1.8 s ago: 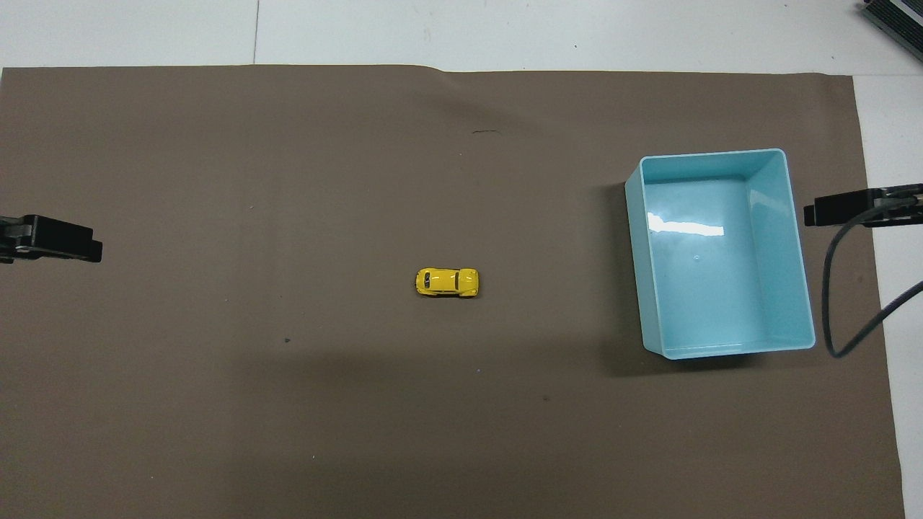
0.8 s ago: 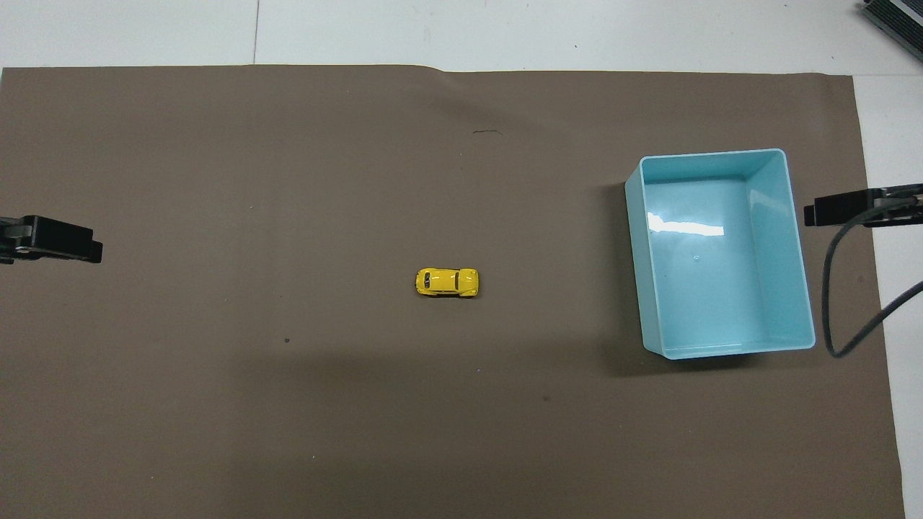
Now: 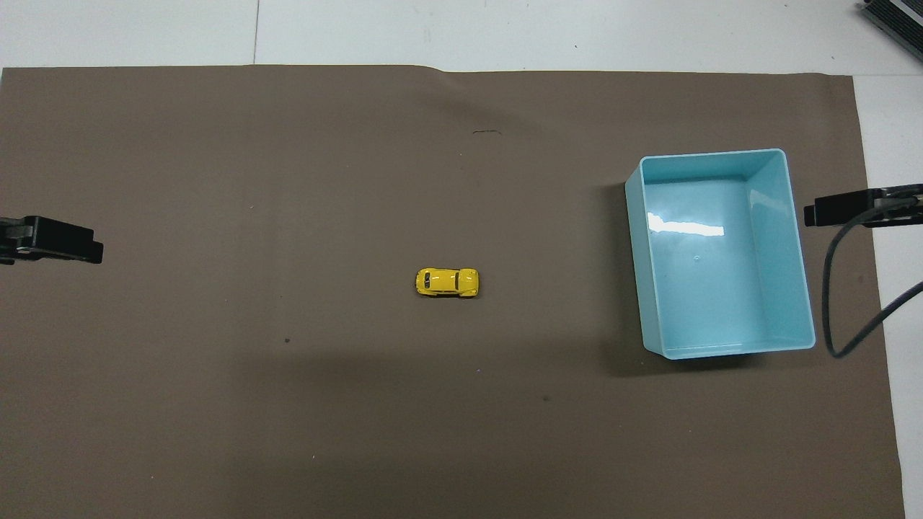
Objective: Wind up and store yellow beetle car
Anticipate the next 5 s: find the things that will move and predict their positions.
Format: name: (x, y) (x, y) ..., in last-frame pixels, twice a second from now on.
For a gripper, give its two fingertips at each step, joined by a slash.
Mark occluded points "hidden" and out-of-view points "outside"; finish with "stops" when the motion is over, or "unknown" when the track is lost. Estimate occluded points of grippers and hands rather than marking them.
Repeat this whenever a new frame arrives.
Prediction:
robot's left gripper: (90, 251)/(6, 254) (100, 249)/(18, 265) (115, 234)/(46, 283) (133, 196)/(107, 271) (186, 198)/(188, 273) (233, 200)/(241, 272) (314, 208)/(324, 273) (387, 228)/(397, 284) (419, 238)/(430, 292) (446, 253)/(456, 303) (445, 251)/(456, 301)

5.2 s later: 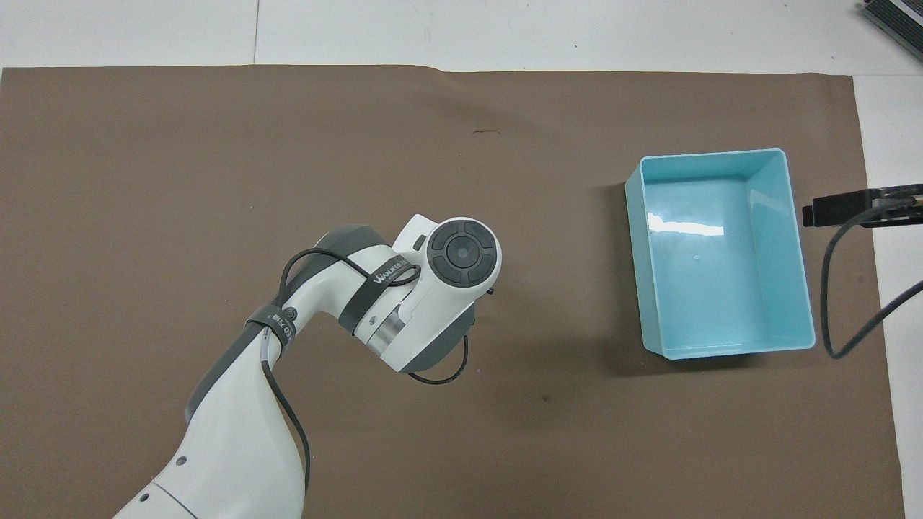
yellow beetle toy car: hidden (450, 283) (442, 282) (426, 280) (402, 278) (383, 276) (387, 276) (499, 277) (591, 277) (604, 277) (604, 277)
robot's left gripper: (440, 252)/(451, 301) (440, 264)/(446, 288) (437, 264)/(443, 288) (413, 262)/(419, 285) (381, 262)/(386, 285) (369, 261)/(374, 284) (341, 234)/(350, 283) (342, 233)/(351, 283) (330, 216)/(341, 267) (310, 176)/(320, 231) (258, 141)/(263, 204)
robot's right gripper: (890, 212)/(811, 215) (890, 212)/(811, 215) (890, 212)/(811, 215) (890, 212)/(811, 215) (890, 212)/(811, 215) (890, 212)/(811, 215) (890, 212)/(811, 215) (893, 212)/(814, 215) (878, 220)/(801, 233) (814, 217)/(747, 259) (778, 213)/(731, 279)

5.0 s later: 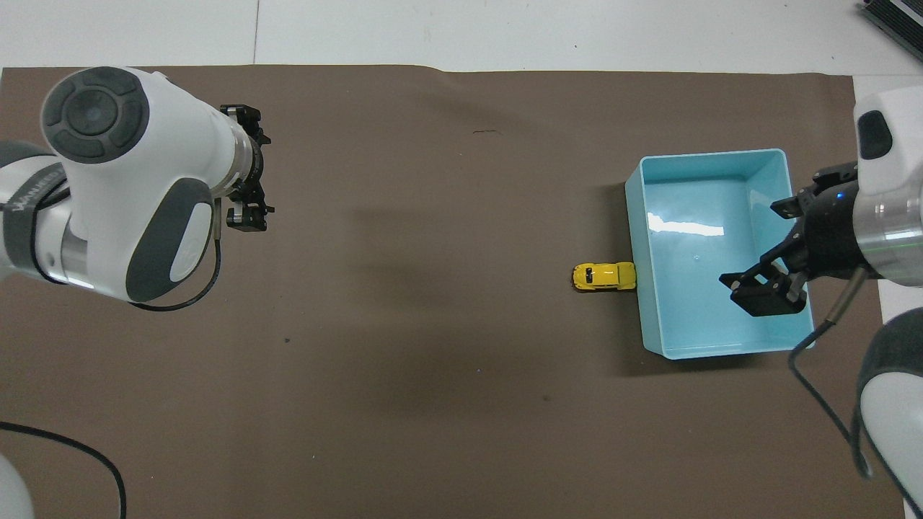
robot's left gripper: (259, 142)/(264, 205) (229, 134)/(220, 198) (191, 145)/(159, 204) (166, 162)/(111, 204) (153, 193)/(81, 207) (141, 212)/(62, 216) (116, 233)/(30, 238) (97, 249)/(9, 249) stops
robot's right gripper: (778, 213)/(731, 278) (744, 212)/(719, 291) (708, 223)/(701, 303) (687, 228)/(697, 305) (670, 226)/(681, 298) (659, 225)/(671, 294) (640, 224)/(651, 287) (629, 226)/(639, 286) (619, 231)/(627, 287) (610, 237)/(618, 290) (604, 244)/(611, 295)

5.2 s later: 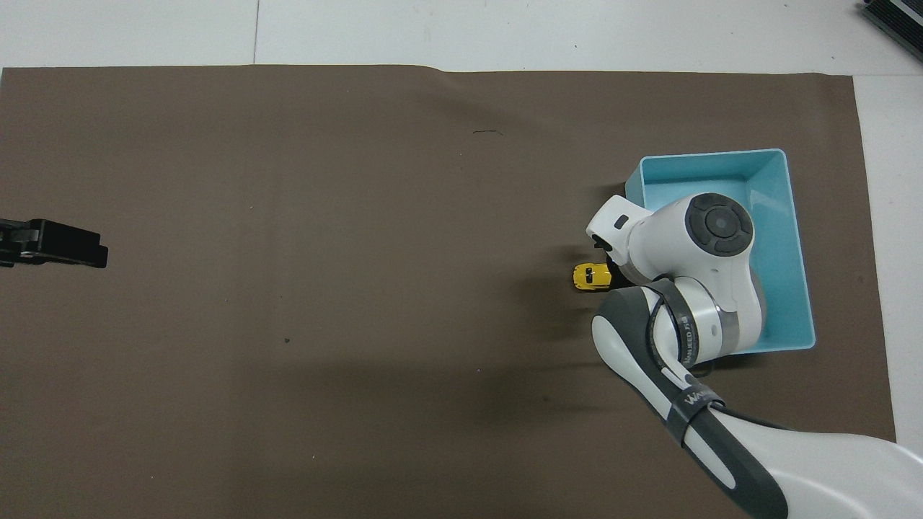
yellow beetle toy car: (604, 277) (604, 277) (604, 277) (595, 268) (589, 257) (592, 249) (613, 246) (654, 245) (703, 246) (716, 249) (716, 256)
robot's right gripper: (601, 246)/(608, 296) (599, 251)/(605, 298) (600, 263)/(604, 287) (591, 255)/(595, 278) (581, 242)/(585, 267) (585, 232)/(589, 257) (599, 232)/(602, 258) (646, 230)/(650, 257) (699, 232)/(706, 258) (713, 235)/(720, 261) (711, 242)/(717, 268)

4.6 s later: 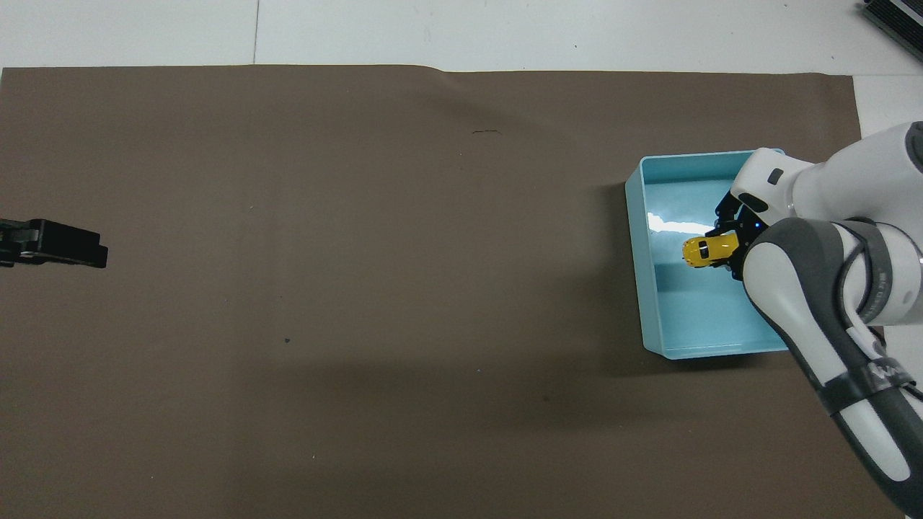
yellow beetle toy car: (717, 249) (715, 258) (712, 264) (711, 265) (704, 270) stops
robot's right gripper: (712, 235)/(719, 261) (711, 244)/(716, 269) (708, 250)/(713, 274) (706, 252)/(711, 277) (699, 256)/(704, 280) (697, 254)/(704, 285) (699, 244)/(709, 293) (704, 230)/(715, 281) (724, 211)/(734, 266) (726, 204)/(737, 260) (740, 195)/(751, 253)

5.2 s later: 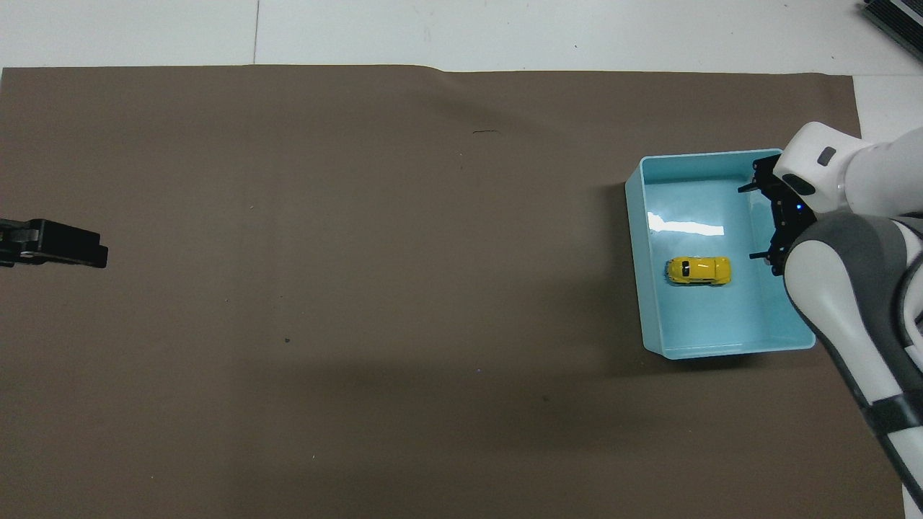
robot's right gripper: (745, 191)/(756, 251) (737, 180)/(748, 241) (736, 172)/(748, 236) (778, 169)/(780, 239) (830, 182)/(807, 252) (852, 209)/(802, 263) (854, 222)/(791, 260) (865, 236)/(793, 255) (865, 237)/(788, 249) (857, 237)/(781, 249) (844, 236)/(770, 249)

